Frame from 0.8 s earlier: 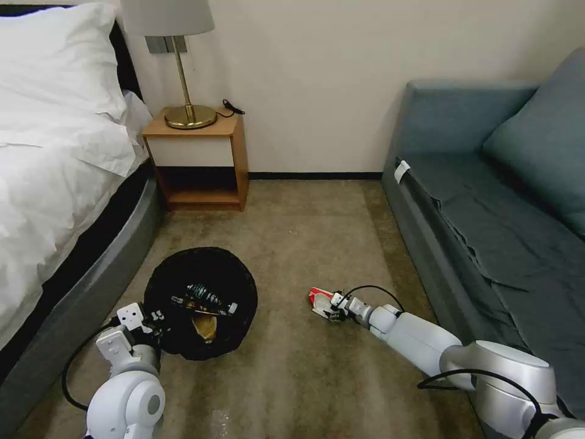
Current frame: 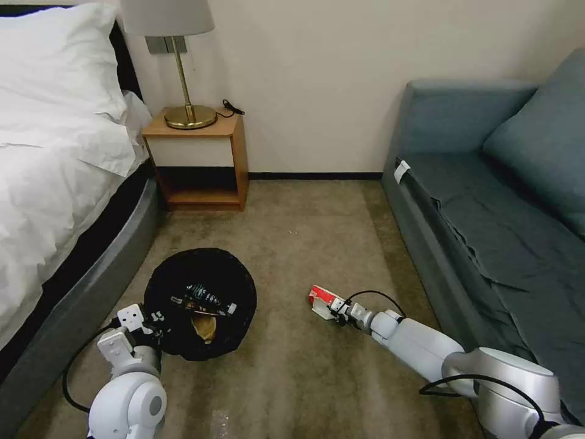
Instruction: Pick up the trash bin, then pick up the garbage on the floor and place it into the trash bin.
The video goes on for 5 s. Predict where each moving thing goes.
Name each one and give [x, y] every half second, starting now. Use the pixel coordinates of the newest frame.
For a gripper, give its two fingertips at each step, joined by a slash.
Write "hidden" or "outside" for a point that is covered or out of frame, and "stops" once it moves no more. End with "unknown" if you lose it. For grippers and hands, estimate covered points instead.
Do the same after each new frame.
trash bin with black liner: [200, 304] [203, 304] [208, 303] [213, 301] [217, 306] [222, 321] [221, 330] stops
red and white wrapper: [325, 303] [303, 245] [259, 240] [214, 296] [219, 321] [224, 338] [222, 346] stops
robot's left gripper: [154, 309]/[155, 308] [155, 308]/[156, 307] [163, 308]/[165, 308] [170, 305]/[171, 304] [171, 307]/[172, 306] [181, 332]/[182, 331] [177, 339]/[181, 336] [156, 323]/[183, 308] [167, 280]/[207, 275] [173, 273]/[214, 272] [177, 275]/[219, 275]
robot's right gripper: [330, 306]/[330, 306] [342, 259]/[342, 259] [243, 237]/[242, 237] [219, 303]/[219, 303] [233, 282]/[219, 296] [253, 247]/[222, 276] [262, 250]/[231, 277] [273, 245]/[241, 270] [372, 189]/[330, 201] [489, 233]/[430, 227] [460, 260]/[405, 251]

